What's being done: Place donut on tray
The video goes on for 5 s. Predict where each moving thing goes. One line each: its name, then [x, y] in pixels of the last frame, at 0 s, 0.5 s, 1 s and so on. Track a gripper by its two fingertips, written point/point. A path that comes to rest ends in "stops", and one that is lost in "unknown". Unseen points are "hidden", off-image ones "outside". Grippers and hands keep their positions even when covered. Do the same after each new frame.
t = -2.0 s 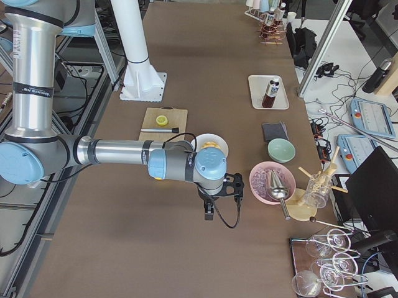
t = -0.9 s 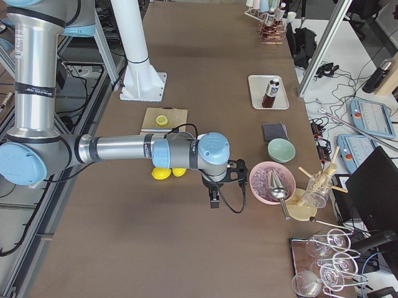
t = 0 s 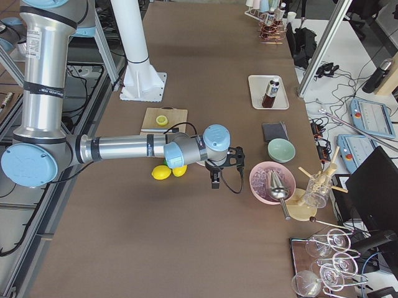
white plate: [210, 150] [210, 150] [210, 150] [210, 150] [210, 150] [211, 147] [216, 133] [221, 118] [223, 102] [223, 87] [215, 80]
yellow glazed donut: hidden hidden hidden hidden hidden hidden hidden hidden hidden [224, 88] [216, 82]
robot's left gripper: outside outside outside outside outside outside outside outside [224, 14]/[223, 18] [220, 35]/[221, 39] [215, 48]/[217, 52]
robot's right gripper: [213, 164]/[214, 184] [215, 158]/[214, 175] [215, 155]/[214, 171] [213, 158]/[212, 171] [211, 162]/[211, 171] [211, 165]/[211, 166] [215, 149]/[215, 150] [222, 131]/[222, 132] [223, 116]/[223, 116] [219, 99]/[218, 99] [210, 92]/[210, 93]

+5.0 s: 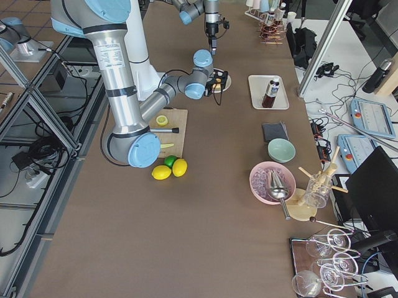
white plate: [216, 81] [211, 77] [210, 73] [211, 70] [213, 69] [214, 68] [215, 70] [224, 71] [251, 68] [264, 73] [269, 79]
yellow glazed donut: [216, 83] [211, 78] [210, 75] [212, 72] [214, 71] [215, 70] [215, 72] [224, 73] [252, 70] [265, 75] [269, 81]
robot's left gripper: [216, 48]/[218, 51] [215, 51]/[217, 55] [213, 54]/[215, 58] [212, 55]/[214, 58] [212, 56]/[213, 59] [212, 58]/[212, 58] [212, 58]/[212, 58] [218, 58]/[218, 58] [247, 56]/[247, 56] [262, 62]/[262, 62] [263, 71]/[263, 71]
robot's right gripper: [211, 92]/[211, 93] [205, 89]/[205, 90] [204, 83]/[204, 83] [206, 81]/[206, 82] [208, 79]/[207, 80] [208, 78]/[208, 79] [209, 76]/[207, 80] [217, 73]/[212, 86] [218, 89]/[214, 102] [214, 112]/[213, 126] [215, 124]/[214, 139]

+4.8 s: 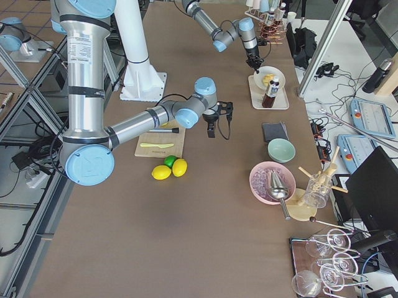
robot's left gripper: [263, 68]/[263, 68] [263, 73]/[263, 73] [263, 73]/[263, 73] [259, 70]/[265, 71] [252, 55]/[261, 57] [239, 23]/[243, 28] outside outside outside stops
robot's right gripper: [214, 122]/[213, 136] [215, 125]/[214, 140] [215, 126]/[214, 141] [215, 126]/[214, 141] [218, 128]/[217, 144] [224, 142]/[225, 159] [228, 166]/[230, 185] [228, 185]/[231, 206] stops

